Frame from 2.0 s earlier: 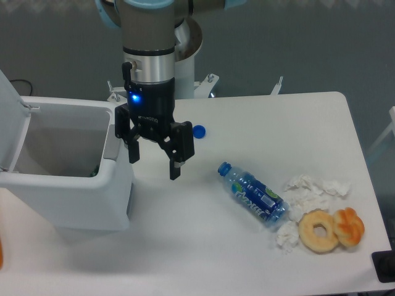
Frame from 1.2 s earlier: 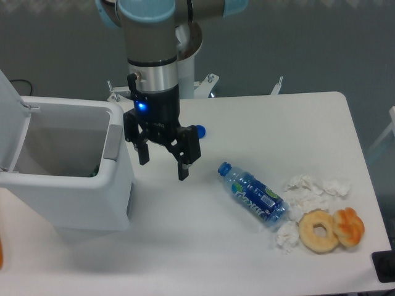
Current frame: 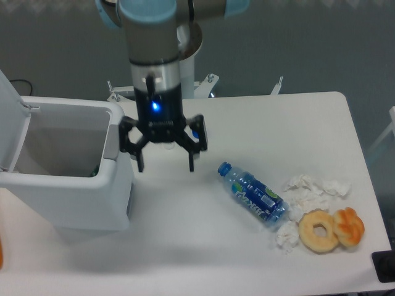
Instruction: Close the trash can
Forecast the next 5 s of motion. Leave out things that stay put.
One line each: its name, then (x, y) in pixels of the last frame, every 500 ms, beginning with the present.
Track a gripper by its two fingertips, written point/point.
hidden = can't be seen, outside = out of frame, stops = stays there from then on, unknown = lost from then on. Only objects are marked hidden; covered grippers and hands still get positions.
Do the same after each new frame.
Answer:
white trash can lid: (5, 120) (5, 120) (5, 120) (5, 120) (5, 120) (5, 120) (5, 120) (5, 120) (5, 120) (10, 115) (19, 118)
gripper: (190, 171)/(144, 171) (142, 142)/(87, 142) (60, 121)/outside (2, 74)/outside outside outside outside outside outside outside outside

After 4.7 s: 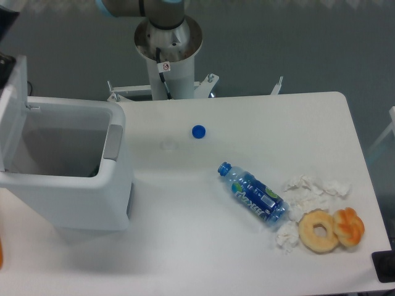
white trash can lid: (12, 113) (22, 120) (33, 127) (38, 131) (39, 132) (43, 134) (47, 135) (49, 137) (50, 137) stops
gripper: outside (2, 115)/outside (31, 131)/outside (44, 137)/outside (54, 140)/(5, 112) (66, 144)/(19, 118) (73, 147)/(28, 123) (80, 152)/(36, 129) (86, 155)/(43, 132) stops

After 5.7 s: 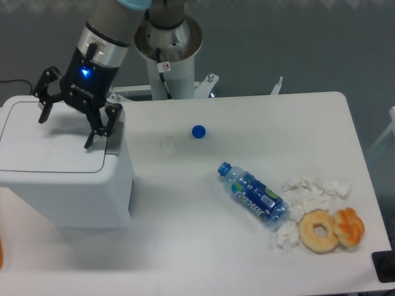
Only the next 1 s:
gripper: (85, 145)/(44, 122) (87, 141)/(44, 118) (138, 138)/(90, 116)

